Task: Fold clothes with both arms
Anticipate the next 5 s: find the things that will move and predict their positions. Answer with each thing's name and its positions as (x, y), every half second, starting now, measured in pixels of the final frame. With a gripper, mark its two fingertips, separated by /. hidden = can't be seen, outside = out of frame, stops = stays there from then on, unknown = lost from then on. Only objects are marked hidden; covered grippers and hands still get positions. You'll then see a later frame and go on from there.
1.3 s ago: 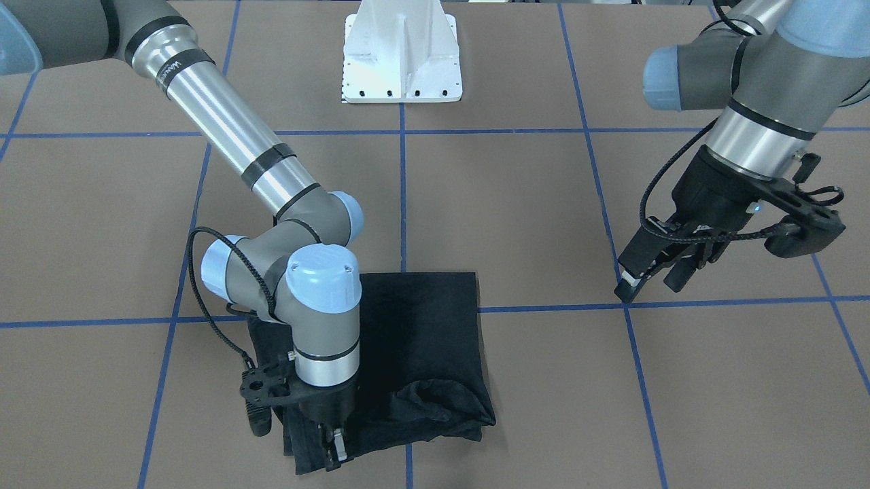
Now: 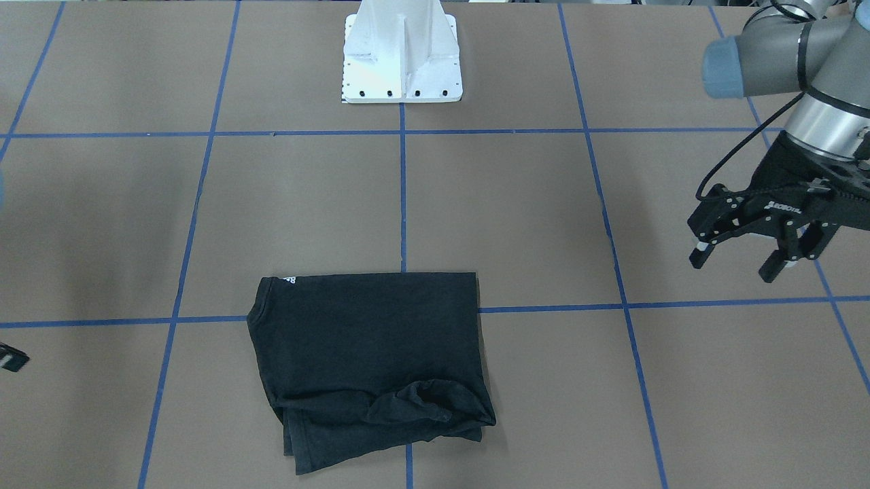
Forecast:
robot's left gripper: (788, 276)/(721, 259) outside/(807, 238) outside outside outside stops

